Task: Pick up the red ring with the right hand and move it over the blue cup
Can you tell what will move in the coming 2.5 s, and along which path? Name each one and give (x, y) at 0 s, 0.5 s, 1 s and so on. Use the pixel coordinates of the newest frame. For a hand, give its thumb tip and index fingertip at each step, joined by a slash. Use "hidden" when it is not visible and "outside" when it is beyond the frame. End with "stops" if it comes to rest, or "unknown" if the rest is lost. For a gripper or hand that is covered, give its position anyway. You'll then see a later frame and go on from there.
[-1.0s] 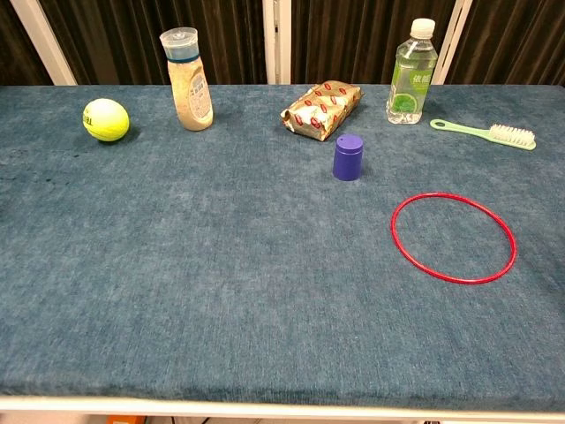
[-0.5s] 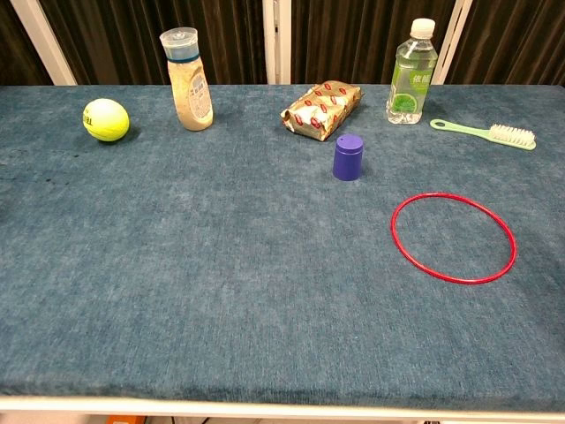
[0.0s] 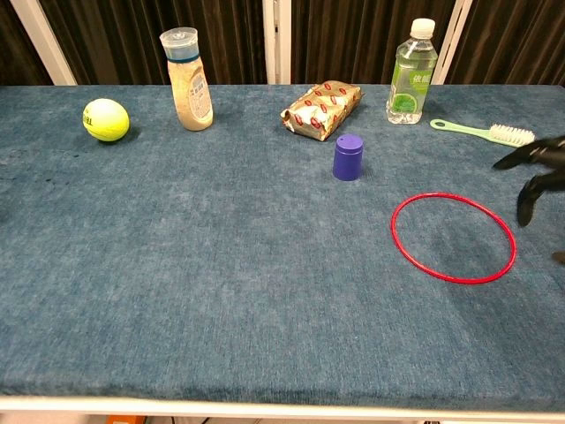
red ring: (454, 238) (454, 238) (456, 234) (461, 225) (463, 177) (384, 114)
right robot hand: (553, 256)/(523, 224) (514, 281)/(495, 265) (502, 281)/(493, 272) (501, 277)/(496, 273) (501, 231)/(496, 226) (425, 160)/(420, 156)

